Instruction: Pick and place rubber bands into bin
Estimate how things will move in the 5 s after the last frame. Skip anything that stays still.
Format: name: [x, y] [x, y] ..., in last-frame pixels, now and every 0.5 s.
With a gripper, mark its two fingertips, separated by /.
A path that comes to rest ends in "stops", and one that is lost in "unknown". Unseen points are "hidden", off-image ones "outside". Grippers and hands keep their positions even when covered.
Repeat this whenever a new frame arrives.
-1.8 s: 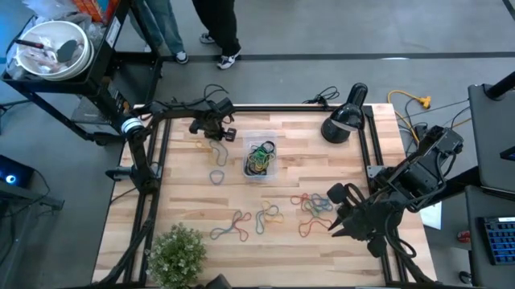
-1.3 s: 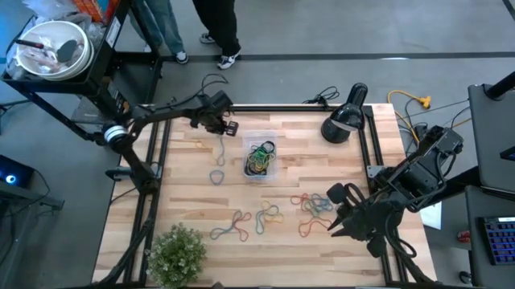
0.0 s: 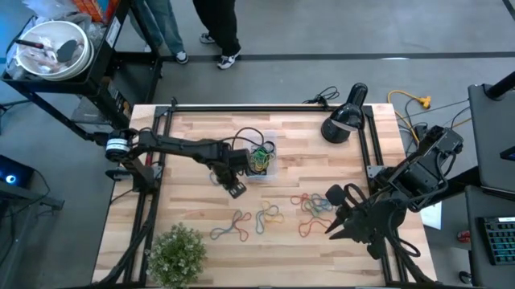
long gray rubber band: [216, 174] [217, 178] [219, 181] [219, 181] hidden hidden hidden hidden hidden [229, 186] [229, 186]
robot's left gripper: [233, 187]/[233, 187] [232, 191]/[232, 191] [230, 196]/[230, 196] [229, 194]/[231, 197] [229, 198]/[230, 200] [228, 198]/[230, 202] [228, 199]/[229, 200] [228, 199]/[228, 199] [241, 184]/[241, 184] [263, 160]/[263, 160] [261, 156]/[263, 159]

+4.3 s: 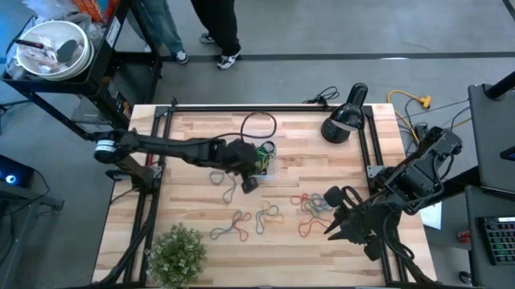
teal rubber band: [317, 201] [317, 201] [317, 201] [317, 201] [317, 201] [317, 201] [317, 201] [317, 201] [316, 203] [308, 207] [297, 203]
robot's left gripper: [260, 168]/[260, 168] [262, 157]/[262, 158] [260, 163]/[262, 170] [251, 172]/[252, 180] [246, 173]/[248, 182] stops
robot's right gripper: [328, 238]/[325, 234] [328, 238]/[326, 234] [327, 234]/[324, 230] [319, 209]/[319, 206] [318, 209]/[318, 205] [318, 212]/[317, 206] [317, 210]/[317, 206] [317, 211]/[317, 208] [318, 210]/[318, 210] [312, 212]/[312, 212] [297, 201]/[297, 201]

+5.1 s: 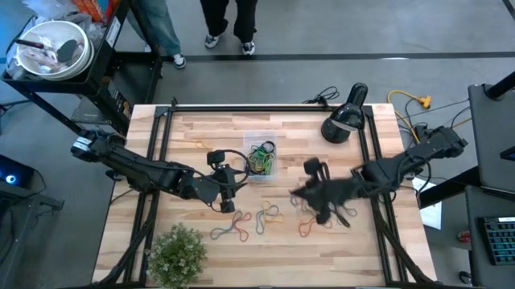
teal rubber band: [295, 200] [265, 155] [260, 157] stops
robot's left gripper: [245, 172]/[247, 181] [244, 173]/[246, 181] [243, 173]/[245, 182] [244, 173]/[245, 182] [234, 164]/[237, 172] [224, 171]/[227, 178] [218, 175]/[220, 182] [216, 178]/[217, 185] [214, 178]/[215, 184] [214, 185]/[214, 185] [229, 174]/[229, 174]
robot's right gripper: [292, 192]/[292, 192] [269, 150]/[269, 150] [264, 148]/[264, 148] [262, 154]/[262, 152] [268, 163]/[267, 155] [290, 203]/[286, 196] [306, 220]/[302, 214] [311, 225]/[307, 219] stops

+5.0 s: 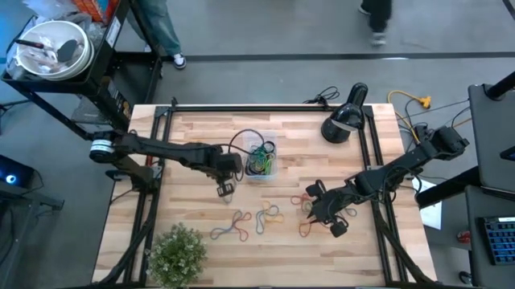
robot's left gripper: [229, 174]/[229, 174] [255, 158]/[255, 158] [257, 149]/[257, 149] [261, 147]/[261, 147] [262, 147]/[262, 147] [258, 143]/[258, 144] [257, 145]/[258, 151] [256, 173]/[257, 179] [255, 188]/[255, 195] stops
robot's right gripper: [310, 222]/[308, 219] [309, 222]/[307, 219] [310, 222]/[308, 219] [310, 222]/[308, 219] [310, 222]/[308, 219] [309, 222]/[308, 219] [308, 220]/[307, 217] [314, 212]/[313, 209] [314, 210]/[313, 207] stops

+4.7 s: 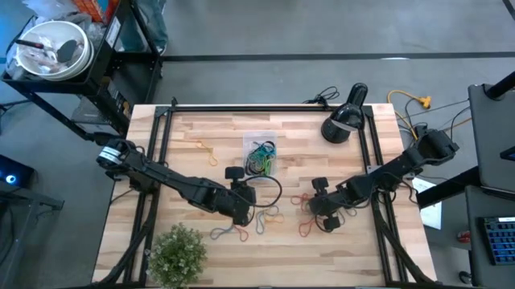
red rubber band: [300, 201] [300, 201] [304, 203] [309, 207] [308, 209] [306, 210] [287, 189] [272, 168] [259, 152] [255, 162] [255, 162]
green rubber band: [312, 207] hidden hidden hidden [307, 199] [303, 201] [301, 206] stops
robot's right gripper: [313, 208]/[312, 206] [312, 207]/[312, 207] [307, 209]/[307, 209] [316, 196]/[316, 196] [312, 199]/[312, 199] [303, 199]/[303, 199] [287, 186]/[287, 186] [279, 157]/[279, 157] [264, 144]/[264, 144] [257, 142]/[257, 142] [264, 146]/[264, 146]

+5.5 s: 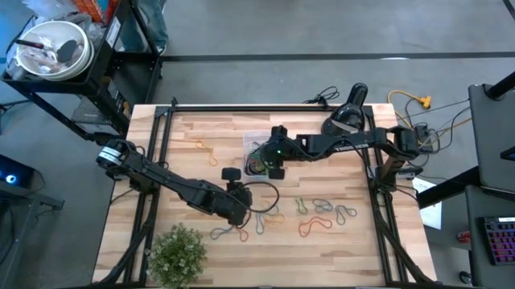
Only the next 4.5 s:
robot's left gripper: [248, 189]/[249, 195] [242, 193]/[243, 199] [246, 192]/[247, 198] [250, 192]/[251, 198] [250, 192]/[251, 198] [250, 192]/[251, 198] [249, 202]/[249, 209] [245, 215]/[246, 221] [243, 215]/[244, 221] [242, 219]/[242, 219]
robot's right gripper: [264, 157]/[265, 151] [283, 189]/[282, 182] [308, 203]/[307, 198] [303, 209]/[303, 205] [302, 214]/[302, 211] [303, 214]/[303, 211] stops

